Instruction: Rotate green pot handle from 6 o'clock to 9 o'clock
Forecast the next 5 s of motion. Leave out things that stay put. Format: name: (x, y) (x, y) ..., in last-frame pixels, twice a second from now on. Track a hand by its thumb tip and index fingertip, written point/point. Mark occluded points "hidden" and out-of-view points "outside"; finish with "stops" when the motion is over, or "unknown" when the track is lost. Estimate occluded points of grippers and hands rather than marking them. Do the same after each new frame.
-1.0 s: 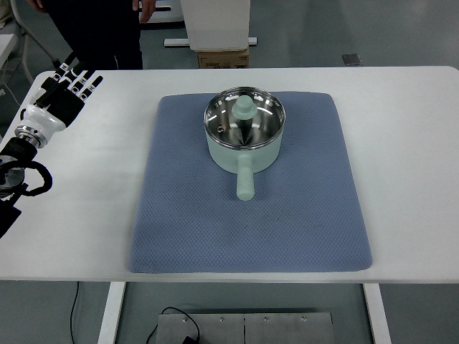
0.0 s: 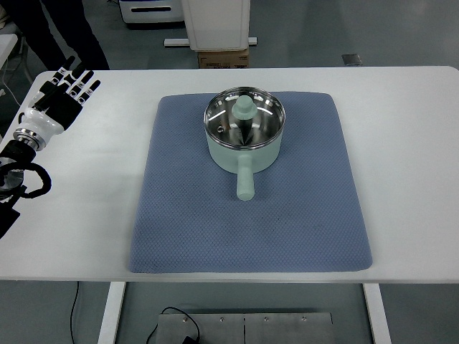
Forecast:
green pot with lid: (245, 135) (245, 135) (245, 135) (245, 135) (244, 135) (244, 135) (240, 135) (233, 136) (231, 134) stops
black and white robot hand: (66, 85)/(72, 57) (69, 34)/(74, 4) (182, 6)/(215, 1) (232, 115)/(254, 94) (269, 206)/(282, 171) (248, 216)/(259, 184) (229, 212)/(239, 180) (207, 211)/(217, 179) (185, 203)/(194, 170) (165, 186)/(171, 155) (161, 165)/(166, 133)

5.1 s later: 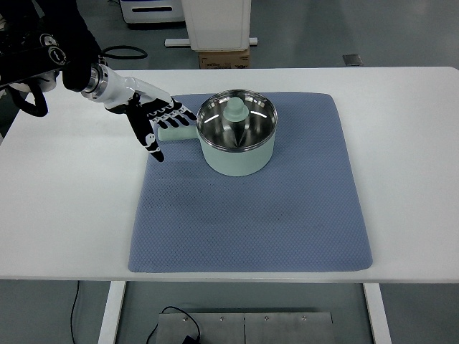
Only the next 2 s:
black and white robot hand: (161, 161)/(166, 128) (171, 98)/(168, 72) (108, 56)/(107, 32) (53, 29)/(56, 7) (38, 61)/(51, 37)

